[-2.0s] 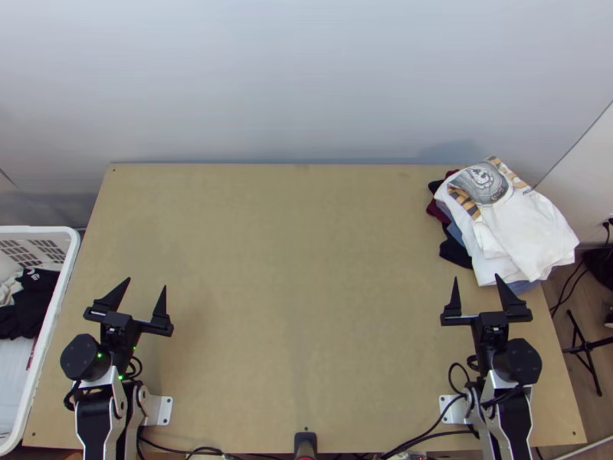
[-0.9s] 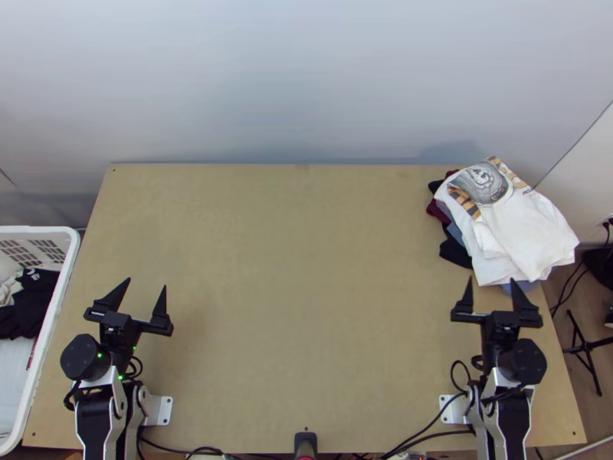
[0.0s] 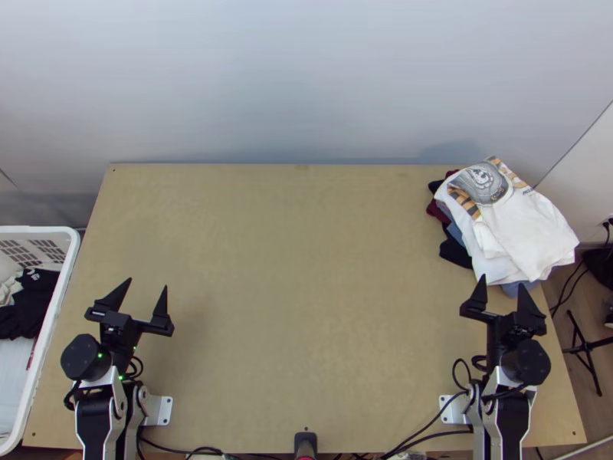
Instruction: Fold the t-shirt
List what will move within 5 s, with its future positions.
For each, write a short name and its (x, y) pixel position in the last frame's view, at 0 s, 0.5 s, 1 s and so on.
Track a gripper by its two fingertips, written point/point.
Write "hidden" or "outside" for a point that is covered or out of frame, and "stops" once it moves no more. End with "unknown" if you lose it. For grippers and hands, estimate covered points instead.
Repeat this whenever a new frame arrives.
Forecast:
robot's left gripper: (138, 282)/(173, 291) (143, 282)/(178, 292) (147, 282)/(181, 293) (148, 282)/(182, 293) (146, 282)/(181, 294) (109, 273)/(147, 277) (49, 287)/(87, 284) (4, 308)/(39, 301) outside/(16, 302) (4, 314)/(31, 308) (17, 309)/(37, 304)
robot's right gripper: (481, 274)/(521, 284) (465, 273)/(504, 279) (442, 277)/(480, 275) (438, 278)/(475, 275) (431, 280)/(470, 271) (419, 266)/(456, 254) (410, 253)/(446, 238) (411, 239)/(448, 225) (417, 233)/(455, 220) (435, 235)/(475, 224) (441, 234)/(482, 223)

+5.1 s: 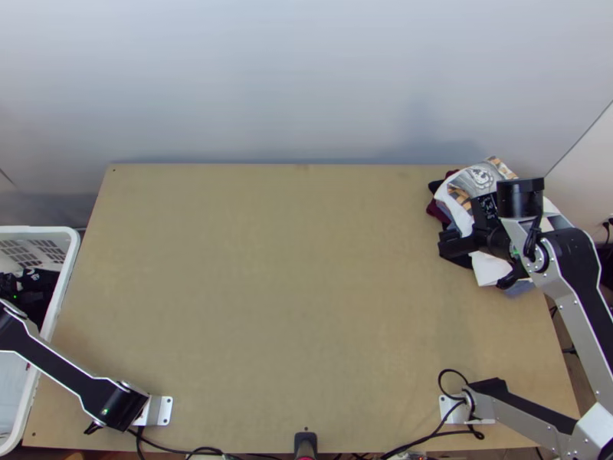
black t-shirt: (25, 305) (24, 302) (24, 286) (39, 249) (91, 219) (174, 251) (244, 281) (264, 301) stops
robot's left gripper: (19, 309)/(35, 305) (20, 305)/(20, 305) outside (5, 181)/(5, 181) (106, 156)/(106, 156) (266, 215)/(266, 215) (366, 288)/(371, 308) (355, 262)/(369, 299) (251, 237)/(270, 261) (200, 257)/(217, 270) (212, 257)/(223, 264)
robot's right gripper: (441, 234)/(481, 223) (441, 236)/(482, 224) (444, 236)/(485, 224) (450, 246)/(492, 236) (463, 266)/(506, 260) (472, 292)/(515, 291) (481, 312)/(525, 318) (473, 314)/(515, 317) (436, 308)/(472, 297) (384, 285)/(410, 265) (335, 267)/(357, 245)

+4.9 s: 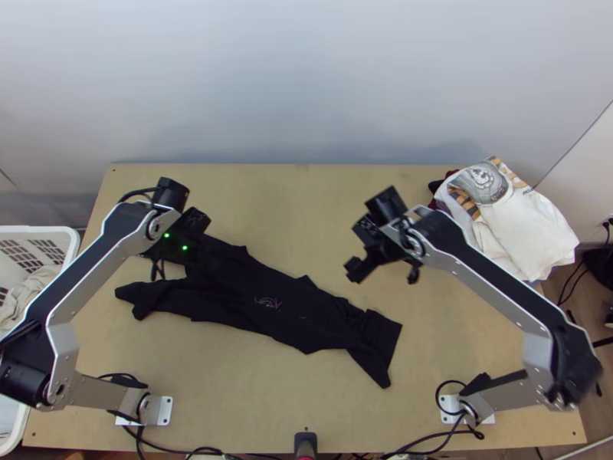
black t-shirt: (264, 301) (264, 301) (267, 303) (275, 316) (275, 316) (275, 316) (275, 316) (275, 316) (275, 316) (275, 316) (279, 309)
robot's left gripper: (210, 258)/(217, 263) (207, 261)/(227, 275) (225, 288)/(225, 288) (238, 323)/(243, 334) (213, 305)/(228, 332) (186, 306)/(206, 328) (177, 306)/(200, 325) (170, 311)/(195, 328) stops
robot's right gripper: (342, 269)/(364, 248) (326, 266)/(349, 244) (325, 267)/(349, 246) (324, 273)/(348, 250) (297, 273)/(319, 251) (267, 281)/(286, 259) (248, 286)/(266, 265) (245, 285)/(256, 271) (252, 288)/(260, 278) (254, 277)/(254, 277) (264, 244)/(264, 244)

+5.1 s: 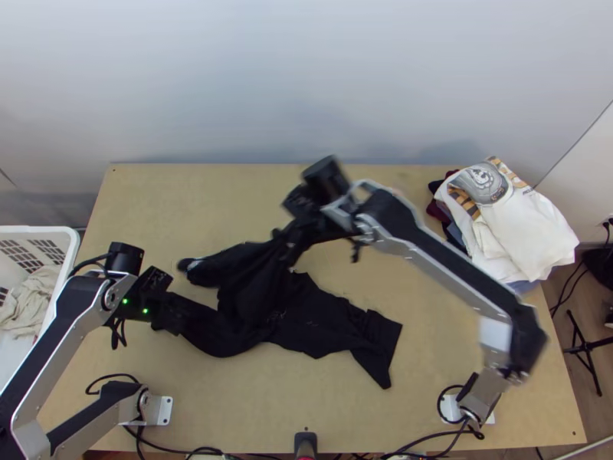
black t-shirt: (280, 308) (295, 307) (305, 304) (306, 304) (306, 303) (303, 291) (304, 262) (308, 288) (309, 301) (310, 311) (314, 314)
robot's left gripper: (165, 306)/(191, 321) (159, 292)/(186, 306) (175, 290)/(199, 309) (173, 299)/(192, 319) (176, 311)/(178, 313) (161, 273)/(161, 273) (112, 210)/(112, 210) (143, 245)/(143, 245) (174, 314)/(174, 314) (185, 317)/(185, 317) (186, 318)/(186, 318)
robot's right gripper: (277, 236)/(277, 236) (352, 221)/(352, 221) (408, 235)/(409, 235) (415, 244)/(415, 244) (416, 245)/(416, 245) (422, 223)/(422, 223) (461, 159)/(461, 159) (448, 245)/(448, 245) (430, 320)/(431, 319) (408, 352)/(429, 326) (409, 343)/(433, 316)

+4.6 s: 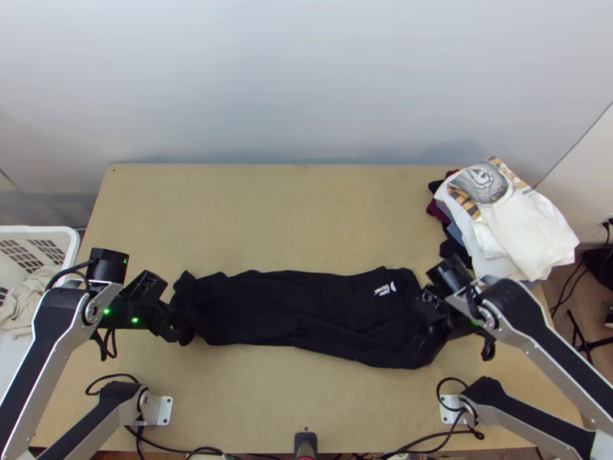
black t-shirt: (310, 312) (315, 315) (316, 315) (316, 315) (319, 307) (314, 283) (313, 290) (317, 324) (322, 358) (308, 351) (283, 315)
robot's left gripper: (185, 318)/(185, 318) (186, 318)/(186, 318) (183, 317)/(183, 317) (183, 316)/(183, 316) (174, 306)/(174, 306) (132, 250)/(132, 250) (107, 198)/(107, 198) (49, 213)/(49, 213) (64, 285)/(64, 285) (114, 284)/(114, 284) (160, 214)/(160, 214)
robot's right gripper: (409, 347)/(430, 321) (407, 341)/(430, 315) (398, 332)/(416, 314) (405, 327)/(407, 325) (418, 297)/(418, 297) (468, 232)/(468, 232) (512, 214)/(512, 214) (570, 233)/(570, 233) (596, 288)/(596, 288) (509, 282)/(509, 282) (403, 218)/(403, 218)

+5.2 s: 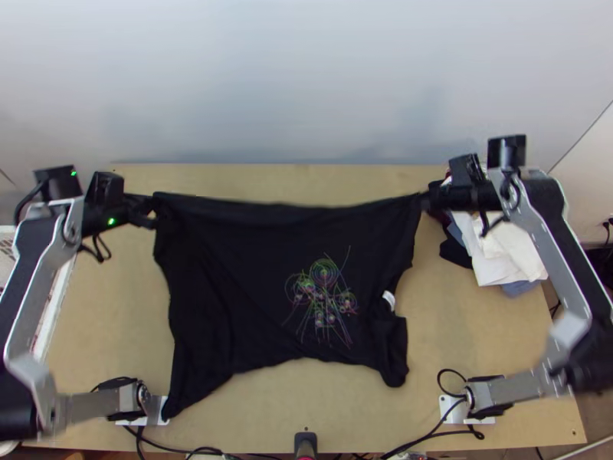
black t-shirt: (280, 285) (278, 255) (278, 239) (274, 249) stops
robot's left gripper: (159, 201)/(159, 201) (170, 182)/(170, 182) (159, 166)/(159, 166) (182, 182)/(182, 182) (164, 176)/(191, 182) (172, 215)/(196, 235) (192, 285)/(203, 314) (191, 313)/(198, 344) (191, 329)/(196, 359) (189, 333)/(194, 362) (188, 334)/(193, 357)
robot's right gripper: (411, 197)/(411, 197) (416, 166)/(416, 166) (416, 147)/(416, 147) (394, 165)/(395, 164) (374, 179)/(401, 170) (375, 221)/(404, 208) (375, 282)/(400, 266) (374, 309)/(398, 292) (374, 312)/(396, 297) (372, 309)/(392, 296) (373, 306)/(390, 295)

